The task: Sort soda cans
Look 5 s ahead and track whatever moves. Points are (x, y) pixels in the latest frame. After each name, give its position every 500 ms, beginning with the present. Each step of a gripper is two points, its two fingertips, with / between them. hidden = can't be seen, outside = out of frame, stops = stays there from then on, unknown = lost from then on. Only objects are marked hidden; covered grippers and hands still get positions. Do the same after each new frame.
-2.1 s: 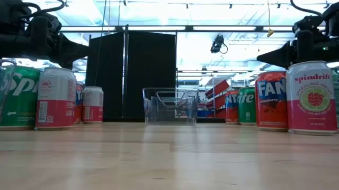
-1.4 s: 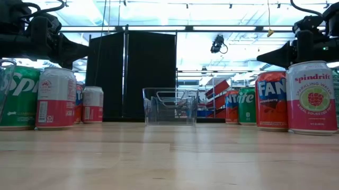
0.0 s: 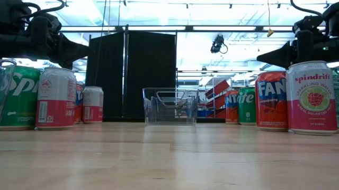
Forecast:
green Sprite can: (248, 106) (248, 106) (248, 106) (248, 106) (248, 106) (248, 106) (248, 106) (247, 106) (241, 106) (228, 106) (225, 106)
robot's right gripper: (257, 59)/(257, 59) (257, 59)/(257, 59) (257, 59)/(257, 59) (258, 43)/(258, 44) (254, 32)/(255, 35) (237, 58)/(243, 61) (236, 75)/(248, 75) (240, 92)/(254, 90) (238, 96)/(251, 97) (225, 90)/(236, 92) (216, 84)/(226, 82)

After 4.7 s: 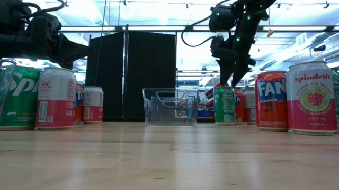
green Sprite can: (225, 106) (225, 106) (223, 105) (226, 105) (227, 106) (226, 106) (213, 100) (196, 93) (183, 88) (184, 95) (185, 101)
robot's right gripper: (221, 85)/(232, 85) (218, 85)/(227, 83) (217, 88)/(225, 87) (211, 82)/(219, 82) (223, 91)/(229, 90) (224, 94)/(228, 94) (207, 63)/(213, 65) (183, 54)/(189, 56) (182, 82)/(189, 82) (182, 94)/(188, 93) (181, 96)/(189, 94)

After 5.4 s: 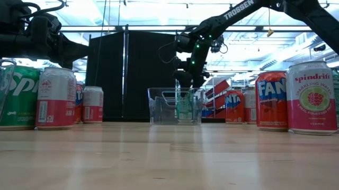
green Sprite can: (326, 100) (326, 100) (326, 100) (326, 100) (326, 100) (326, 100) (303, 89) (265, 70) (226, 52) (208, 76) (193, 97)
clear plastic bin: (175, 107) (175, 107) (175, 107) (175, 107) (175, 107) (175, 107) (175, 107) (175, 107) (175, 107) (179, 107) (184, 107)
robot's right gripper: (182, 96)/(192, 94) (187, 71)/(196, 70) (234, 45)/(236, 47) (288, 33)/(288, 34) (332, 48)/(328, 53) (330, 69)/(320, 70) (333, 83)/(325, 85) (297, 52)/(297, 55) (228, 41)/(232, 44) (194, 62)/(198, 64) (194, 89)/(198, 88)

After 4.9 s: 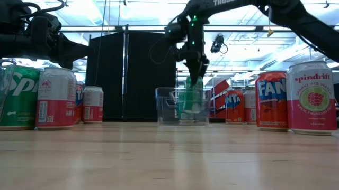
green Sprite can: (193, 95) (192, 106) (191, 106) (191, 107) (189, 107) stops
robot's left gripper: (94, 51)/(94, 51) (94, 51)/(94, 51) (94, 51)/(94, 51) (94, 51)/(94, 51) (94, 51)/(94, 51) (94, 51)/(94, 51) (93, 41)/(93, 40) (93, 36)/(93, 35) (93, 41)/(93, 40) (93, 44)/(93, 43) (93, 45)/(93, 45)
robot's right gripper: (194, 85)/(198, 85) (194, 94)/(199, 93) (195, 94)/(200, 91) (191, 65)/(193, 68) (195, 82)/(195, 82) (174, 89)/(174, 89) (183, 49)/(183, 49) (214, 52)/(214, 52) (270, 44)/(271, 47) (298, 51)/(303, 60) (310, 73)/(311, 77)

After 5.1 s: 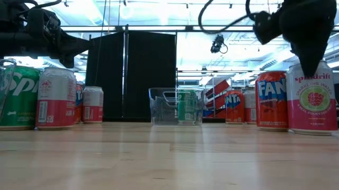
pink and white Spindrift can: (311, 98) (311, 56) (328, 9) hidden hidden hidden hidden hidden hidden hidden hidden
robot's left gripper: (93, 45)/(93, 45) (93, 45)/(93, 45) (93, 48)/(93, 47) (93, 50)/(93, 50) (93, 51)/(93, 51) stops
robot's right gripper: (311, 79)/(312, 81) (290, 20)/(289, 37) outside outside outside outside outside outside outside (274, 61)/(275, 61) (249, 82)/(259, 81)

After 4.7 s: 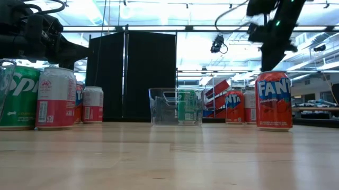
pink and white Spindrift can: (253, 107) (253, 107) (253, 106) (258, 92) (274, 57) (316, 36) (338, 11) hidden (320, 68) (326, 70) (338, 94)
clear plastic bin: hidden hidden hidden hidden hidden hidden hidden hidden (329, 107) (325, 107) (322, 107)
robot's right gripper: (261, 74)/(264, 75) (247, 89)/(260, 87) (244, 99)/(256, 96) (249, 87)/(259, 86) (264, 40)/(272, 46) (308, 16)/(309, 31) outside outside (329, 43)/(330, 45) (306, 56)/(311, 54) outside

